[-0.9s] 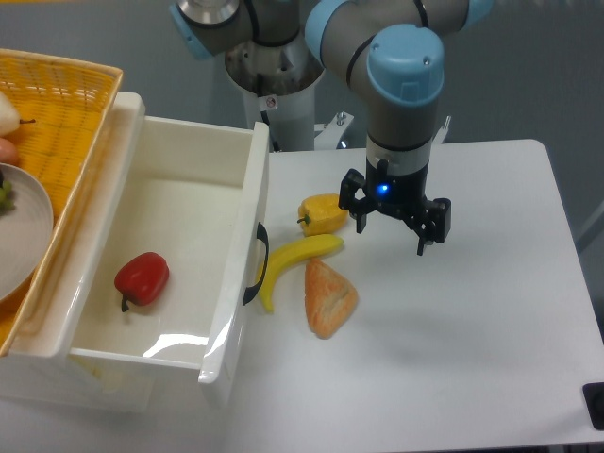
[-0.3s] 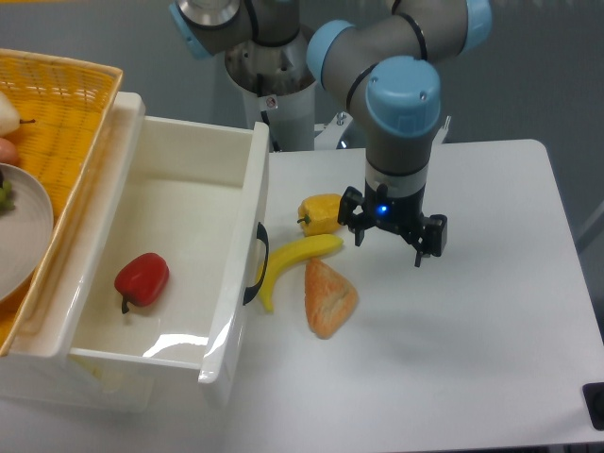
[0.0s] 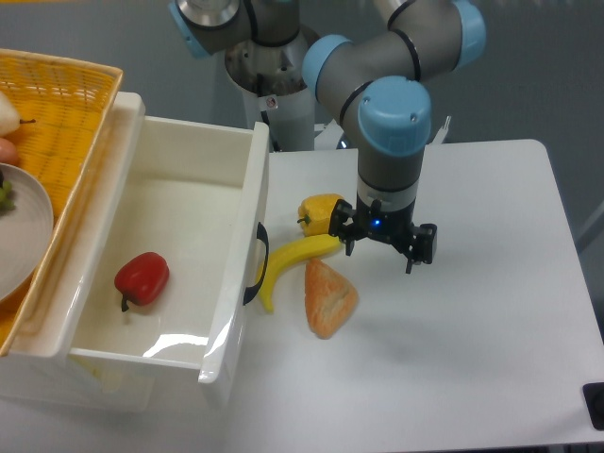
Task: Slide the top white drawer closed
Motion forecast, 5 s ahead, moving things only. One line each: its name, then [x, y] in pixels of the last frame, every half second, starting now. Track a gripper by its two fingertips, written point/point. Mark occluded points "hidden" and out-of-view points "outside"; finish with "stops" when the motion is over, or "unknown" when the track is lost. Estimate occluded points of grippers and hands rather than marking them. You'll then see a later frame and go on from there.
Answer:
white drawer with black handle: [170, 255] [170, 255] [170, 255] [170, 255] [170, 255] [170, 255] [170, 255] [170, 255] [170, 255] [163, 252] [155, 252]
red bell pepper: [142, 279] [142, 279] [142, 279] [142, 279] [142, 279] [142, 279] [142, 279] [142, 279] [142, 279] [136, 277] [128, 276]
gripper: [406, 268]/[351, 252] [396, 280]/[340, 273] [375, 290]/[321, 284] [353, 300]/[301, 292] [349, 302]/[297, 294] [343, 301]/[292, 293] [337, 303]/[286, 294] [336, 302]/[285, 293] [332, 302]/[280, 293] [327, 302]/[274, 291] [319, 303]/[267, 292]

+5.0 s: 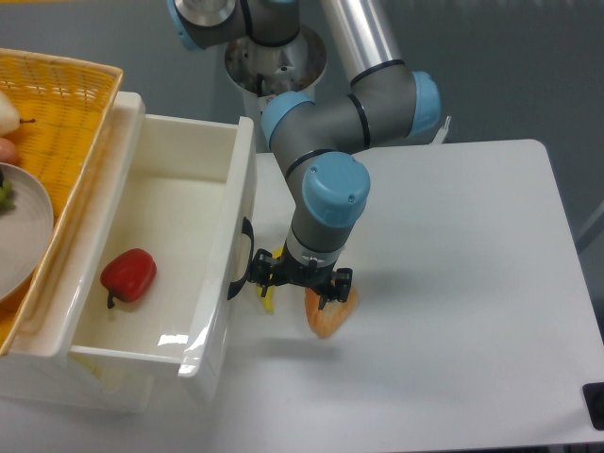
white drawer with black handle: [155, 252] [142, 251] [130, 250] [114, 248] [95, 247] [81, 246] [70, 245] [62, 244] stops
red bell pepper: [128, 276] [117, 274] [105, 273] [90, 272] hidden hidden hidden hidden hidden hidden hidden
gripper: [319, 303]/[267, 292] [309, 303]/[256, 291] [295, 301]/[242, 287] [281, 299]/[228, 284] [261, 300]/[209, 281] [246, 301]/[195, 281] [239, 301]/[187, 280] [230, 301]/[180, 279] [237, 302]/[186, 281] [278, 302]/[227, 278] [316, 289]/[269, 260]

